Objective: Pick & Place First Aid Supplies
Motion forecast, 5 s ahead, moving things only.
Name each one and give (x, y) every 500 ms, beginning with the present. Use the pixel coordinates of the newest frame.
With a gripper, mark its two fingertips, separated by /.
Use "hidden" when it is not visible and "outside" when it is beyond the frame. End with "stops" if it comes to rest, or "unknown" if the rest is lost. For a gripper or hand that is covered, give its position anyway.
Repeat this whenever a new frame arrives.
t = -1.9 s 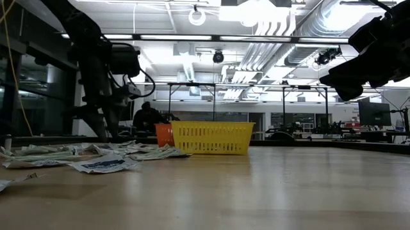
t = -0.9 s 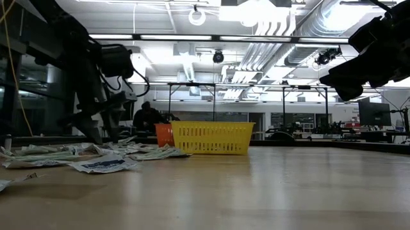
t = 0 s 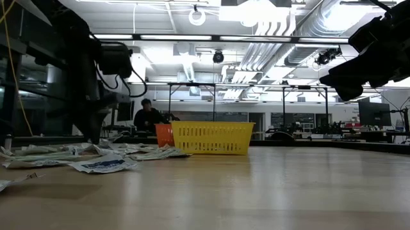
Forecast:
thin wrapped bandage: (109, 140) (120, 122) (151, 107) (178, 113) hidden hidden hidden hidden hidden hidden hidden
robot's left gripper: (95, 143)/(96, 143) (105, 127)/(106, 127) (146, 108)/(146, 107) (174, 118)/(175, 118) (173, 123)/(178, 121) (162, 116)/(171, 113) (122, 115)/(131, 116) (101, 134)/(111, 135) (102, 137)/(112, 137) (99, 139)/(111, 139) (93, 147)/(106, 147)

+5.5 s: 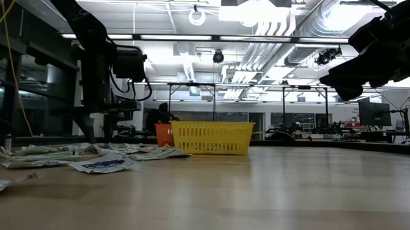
small flat white packet: (110, 146) (110, 146) (110, 146) (110, 146) (108, 142) (111, 134) (143, 109) (187, 106) (215, 113) (219, 118) hidden
robot's left gripper: (97, 146)/(110, 145) (101, 143)/(113, 141) (103, 147)/(116, 145) (98, 153)/(108, 153) (102, 153)/(102, 153) (103, 133)/(103, 133) (139, 106)/(139, 106) (189, 108)/(189, 108) (216, 114)/(216, 114) (214, 118)/(219, 116) (184, 110)/(192, 109)

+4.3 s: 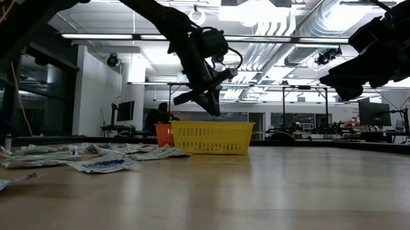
robot's left gripper: (216, 118)/(217, 117) (203, 114)/(211, 112) (155, 111)/(162, 111) (125, 129)/(133, 130) (127, 133)/(135, 134) (124, 139)/(134, 139) (118, 151)/(136, 148) (126, 152)/(143, 147) (126, 152)/(133, 150) (127, 152)/(127, 152) (124, 136)/(124, 136)

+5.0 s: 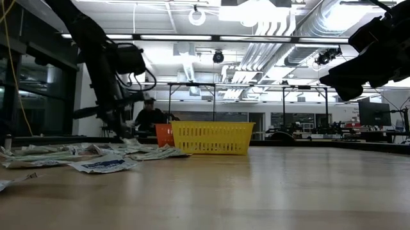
small white sachet: (131, 142) (145, 113) (173, 90) (204, 99) (219, 111) hidden hidden hidden hidden hidden hidden
robot's left gripper: (124, 136)/(124, 136) (136, 111)/(136, 111) (167, 87)/(167, 87) (198, 97)/(198, 97) (214, 111)/(214, 111) (210, 116)/(215, 115) (184, 109)/(190, 107) (106, 119)/(112, 118) (73, 132)/(79, 133) (71, 144)/(77, 145) (65, 152)/(69, 153)

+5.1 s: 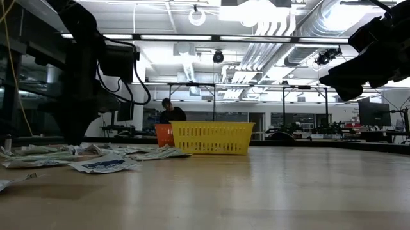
small flat white packet: (77, 148) (96, 136) (141, 110) (183, 104) (215, 119) hidden hidden hidden hidden hidden hidden
robot's left gripper: (67, 153)/(68, 153) (96, 133)/(96, 133) (139, 106)/(139, 106) (180, 104)/(180, 104) (211, 116)/(211, 116) (212, 123)/(214, 123) (202, 116)/(208, 115) (164, 107)/(169, 106) (132, 130)/(139, 127) (110, 143)/(128, 134) (120, 149)/(139, 137)

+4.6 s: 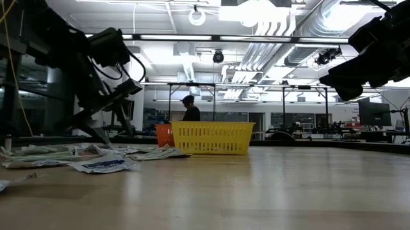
white printed bandage packet: (130, 151) (131, 151) (133, 151) (134, 150) (135, 150) (130, 146) (130, 127) (148, 106) (167, 109) (178, 119) hidden
robot's left gripper: (113, 145)/(132, 135) (120, 151)/(139, 139) (127, 156)/(147, 144) (126, 157)/(140, 150) (131, 155)/(132, 154) (122, 148)/(122, 148) (126, 120)/(126, 120) (144, 91)/(144, 91) (168, 99)/(168, 99) (174, 116)/(174, 116) (167, 120)/(171, 119)

